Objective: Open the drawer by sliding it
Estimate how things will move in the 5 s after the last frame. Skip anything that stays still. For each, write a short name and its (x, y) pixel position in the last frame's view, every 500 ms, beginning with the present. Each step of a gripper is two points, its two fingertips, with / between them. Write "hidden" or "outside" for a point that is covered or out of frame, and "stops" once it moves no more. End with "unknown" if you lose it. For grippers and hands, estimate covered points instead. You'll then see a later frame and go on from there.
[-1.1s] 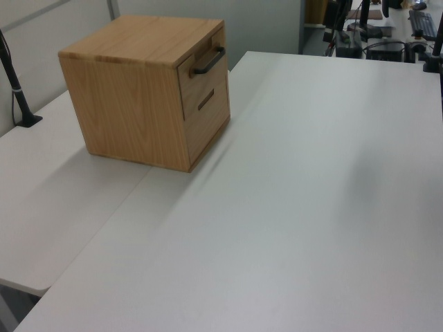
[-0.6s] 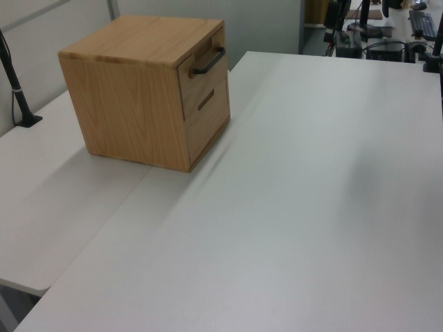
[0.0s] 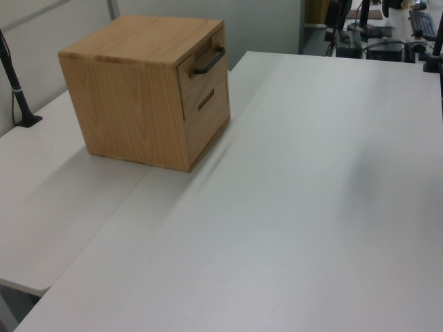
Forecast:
wooden drawer with black handle: (179, 71) (179, 71) (179, 71) (179, 71) (179, 71) (179, 71) (185, 72) (200, 73) (219, 76) (231, 79) (236, 82)
wooden cabinet: (149, 90) (149, 90) (149, 90) (149, 90) (149, 90) (149, 90) (149, 90) (149, 90) (147, 91) (143, 97) (138, 104)
gripper: (338, 30)/(328, 41) (328, 28)/(311, 36) (289, 43)/(264, 33) (233, 60)/(222, 51) (218, 67)/(209, 59) (214, 66)/(210, 61) (220, 66)/(215, 62) (243, 69)/(238, 65) (269, 71)/(263, 69) (285, 73)/(279, 72) (289, 74)/(283, 73)

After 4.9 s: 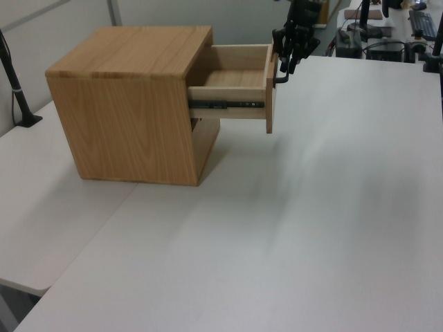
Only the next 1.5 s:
gripper: (288, 74)/(283, 73) (300, 60)/(280, 57) (315, 47)/(292, 47) (338, 29)/(319, 39)

